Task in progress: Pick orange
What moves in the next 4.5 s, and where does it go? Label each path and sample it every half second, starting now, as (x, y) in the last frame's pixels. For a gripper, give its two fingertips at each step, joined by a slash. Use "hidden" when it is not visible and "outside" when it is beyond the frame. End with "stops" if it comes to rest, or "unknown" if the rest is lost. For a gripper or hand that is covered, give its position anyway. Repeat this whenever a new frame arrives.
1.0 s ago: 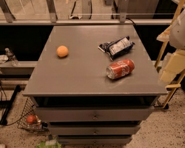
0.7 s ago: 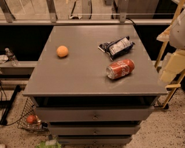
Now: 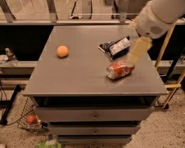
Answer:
orange: (62, 51) (62, 51) (62, 51) (62, 51) (62, 51) (62, 51) (64, 50) (65, 45) (66, 37) (65, 32)
robot gripper: (129, 65)/(129, 26) (113, 61)/(115, 25) (96, 60)/(99, 28) (79, 61)/(83, 32) (61, 62)/(67, 36) (57, 63)/(63, 42) (58, 59)/(63, 43) (60, 52)/(63, 40) (60, 43)/(63, 32) (60, 38)/(62, 27)

